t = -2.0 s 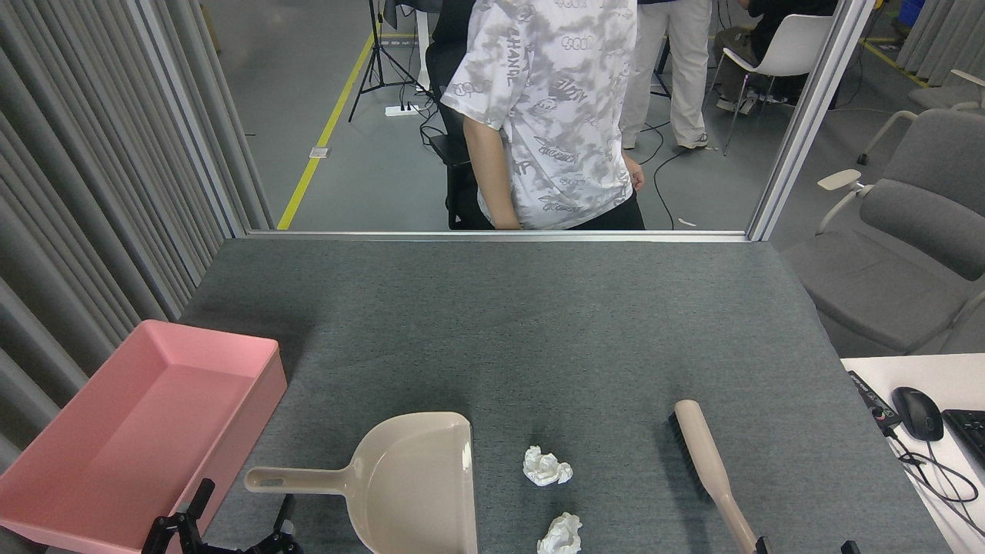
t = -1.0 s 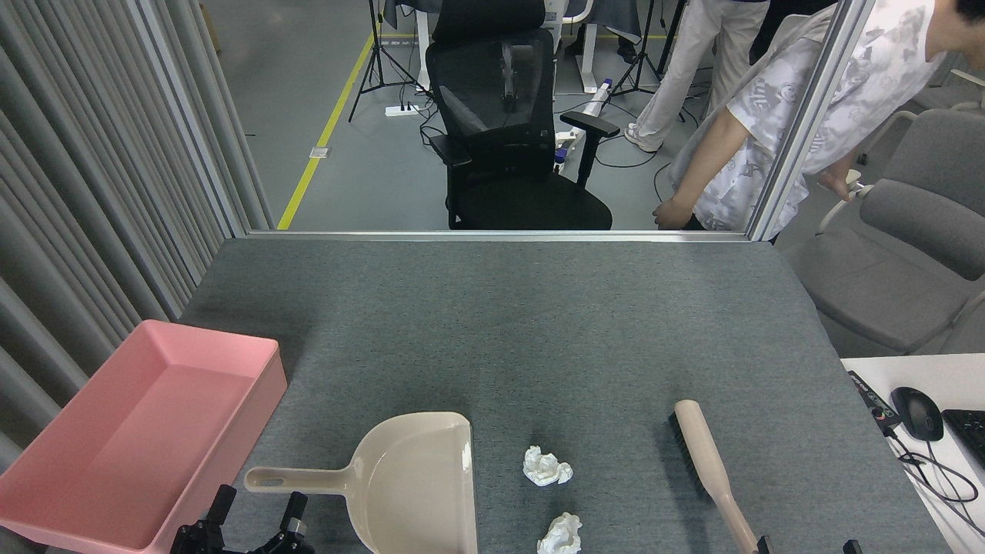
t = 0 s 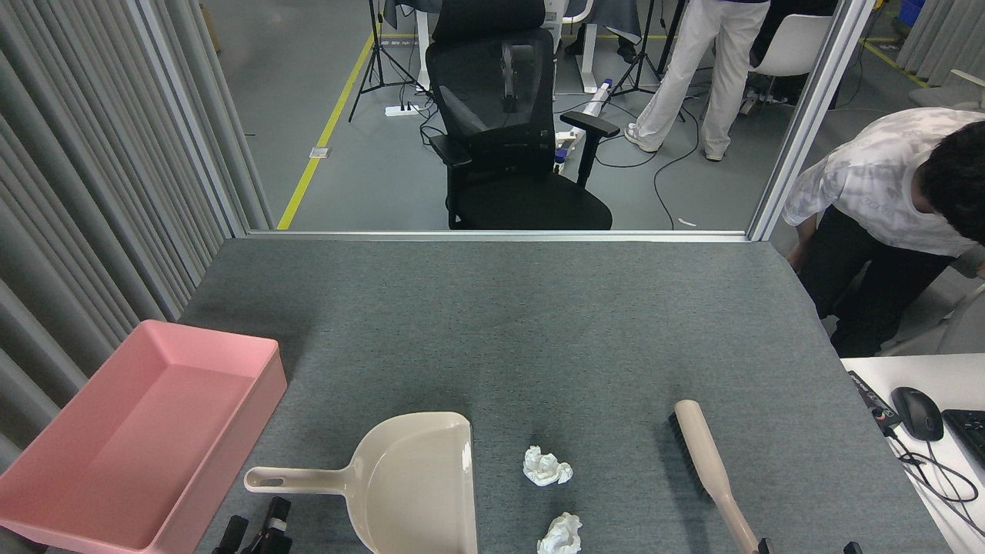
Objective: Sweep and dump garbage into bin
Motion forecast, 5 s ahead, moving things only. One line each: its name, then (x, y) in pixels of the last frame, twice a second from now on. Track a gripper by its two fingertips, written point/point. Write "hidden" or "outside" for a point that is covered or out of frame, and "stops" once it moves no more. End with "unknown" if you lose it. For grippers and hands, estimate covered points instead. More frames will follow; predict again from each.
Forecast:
beige hand brush: (714, 482) (714, 482) (714, 482) (714, 482) (714, 482) (714, 482) (714, 482) (715, 483) (713, 482) (694, 481) (618, 488)
robot's left gripper: (252, 517)/(288, 501) (244, 503)/(268, 479) (248, 483)/(271, 458) (256, 480)/(279, 457) (254, 479)/(279, 456) (255, 478)/(281, 456) (258, 475)/(282, 455) (276, 465)/(290, 455) stops
robot's right gripper: (841, 539)/(762, 537) (844, 544)/(765, 543) outside/(762, 551) outside (821, 551)/(745, 543) (796, 545)/(724, 538) (778, 544)/(715, 537) (749, 532)/(725, 530) (736, 530)/(729, 530) (720, 530)/(720, 530) (644, 534)/(644, 534)

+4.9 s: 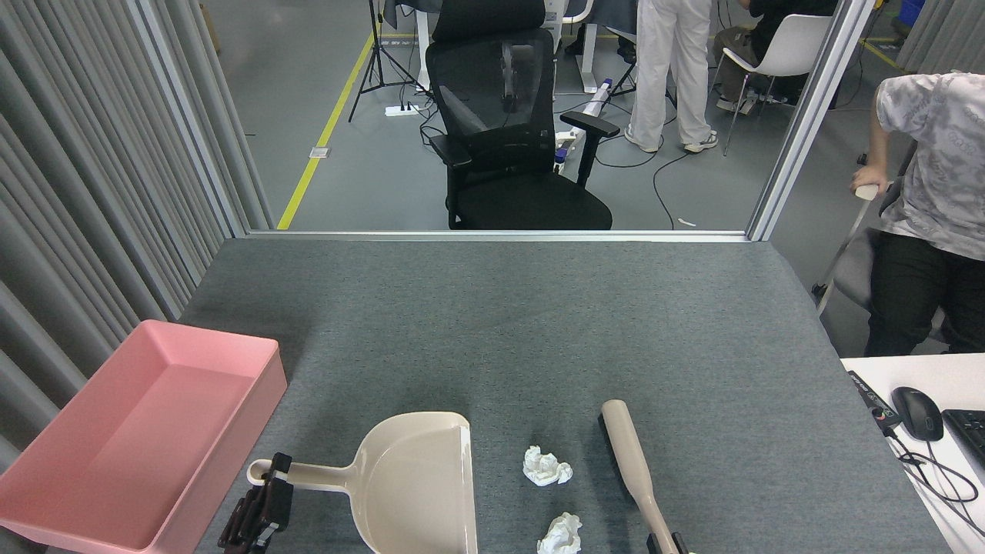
beige hand brush: (637, 483) (517, 515) (475, 481) (584, 504) (575, 523) (529, 530) (457, 498) (500, 480) (516, 527) (500, 512) (500, 495)
crumpled white paper ball: (545, 468) (475, 480) (426, 494) (429, 489) (429, 489) (414, 489) (387, 490) stops
crumpled white paper ball: (560, 537) (545, 551) (539, 549) (537, 549) (536, 549) (506, 550) (448, 548) (445, 540) stops
robot's right gripper: (660, 532)/(660, 532) outside (498, 549)/(498, 549) outside outside outside (457, 535)/(457, 535) (512, 545)/(512, 545) outside outside outside

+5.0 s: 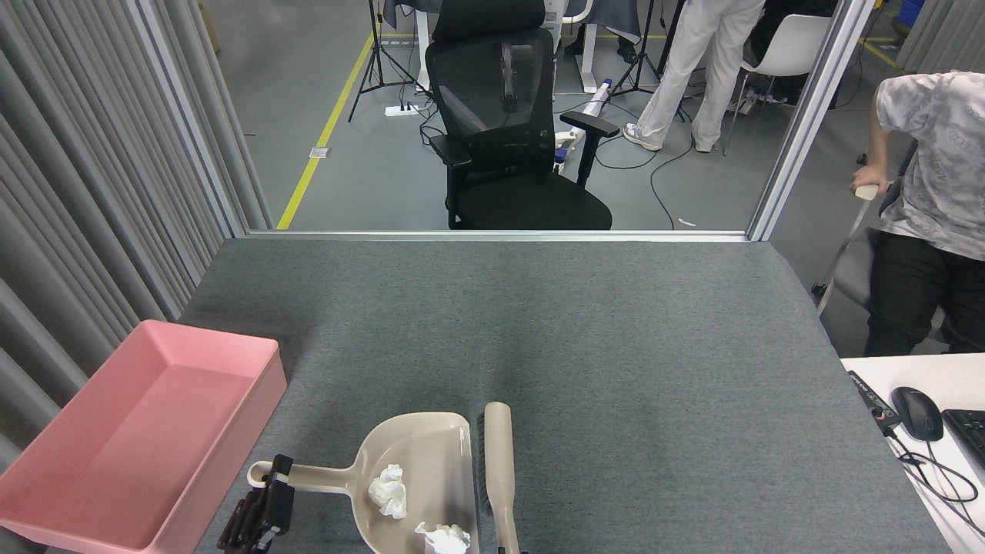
beige dustpan: (399, 485) (399, 485) (402, 486) (402, 486) (405, 486) (404, 484) (402, 483) (398, 483) (386, 480) (380, 460) (352, 432)
beige hand brush: (500, 494) (530, 503) (584, 502) (670, 487) (705, 501) (719, 512) (818, 526) (827, 528) stops
crumpled white paper ball: (389, 492) (390, 491) (392, 492) (392, 492) (394, 491) (394, 490) (393, 489) (390, 488) (378, 484) (371, 458) (343, 432)
crumpled white paper ball: (445, 540) (445, 541) (442, 542) (443, 542) (445, 542) (446, 540) (445, 540) (441, 540) (429, 539) (423, 517) (396, 486)
robot's left gripper: (283, 468)/(296, 460) (288, 466)/(301, 459) (289, 468)/(303, 461) (290, 468)/(303, 461) (292, 467)/(305, 460) (285, 461)/(298, 452) (282, 463)/(293, 455) (282, 458)/(282, 457) (265, 447)/(265, 447) (248, 428)/(248, 428) (208, 408)/(208, 408)
robot's right gripper: outside outside outside (701, 545)/(701, 545) outside outside outside outside outside outside outside

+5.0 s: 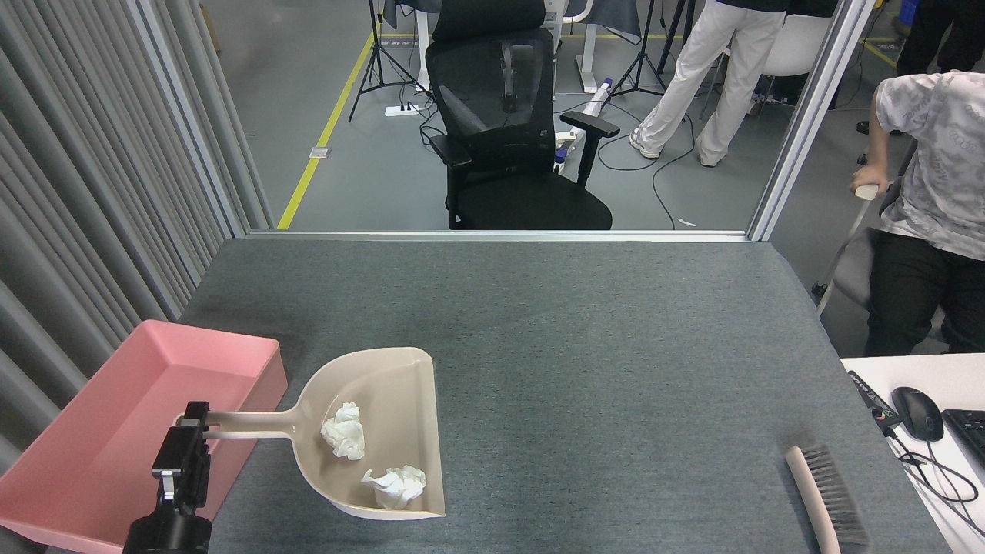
beige dustpan: (352, 432) (301, 405) (208, 368) (133, 336) (64, 322) (38, 342) (29, 349) (68, 315) (305, 350) (477, 420) (490, 449)
crumpled white paper ball: (343, 432) (293, 408) (202, 374) (126, 342) (51, 330) (43, 353) (99, 379) (241, 390) stops
crumpled white paper ball: (396, 486) (348, 456) (257, 416) (186, 379) (126, 368) (203, 429) (185, 426) stops
robot's left gripper: (208, 408)/(208, 408) (143, 394)/(143, 394) (36, 361)/(36, 361) outside outside outside outside outside (165, 251)/(165, 250) (378, 331)/(378, 330) (406, 381)/(407, 380)

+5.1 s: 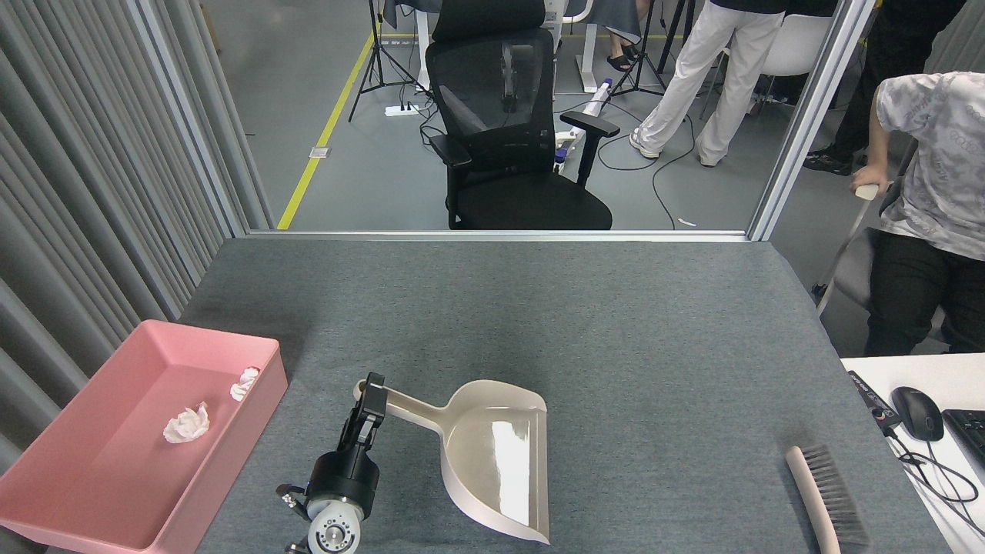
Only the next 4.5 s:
beige dustpan: (483, 452) (457, 451) (472, 461) (477, 468) stops
robot's left gripper: (381, 383)/(381, 382) (339, 397)/(339, 395) (357, 438)/(369, 415) (357, 469)/(380, 439) (332, 505)/(372, 484) (266, 499)/(323, 496) (268, 461)/(333, 485) (270, 464)/(335, 493) (230, 467)/(299, 489) (224, 470)/(293, 485)
robot's right gripper: outside outside outside outside outside outside outside (869, 531)/(794, 528) (857, 520)/(784, 520) (837, 515)/(767, 521)

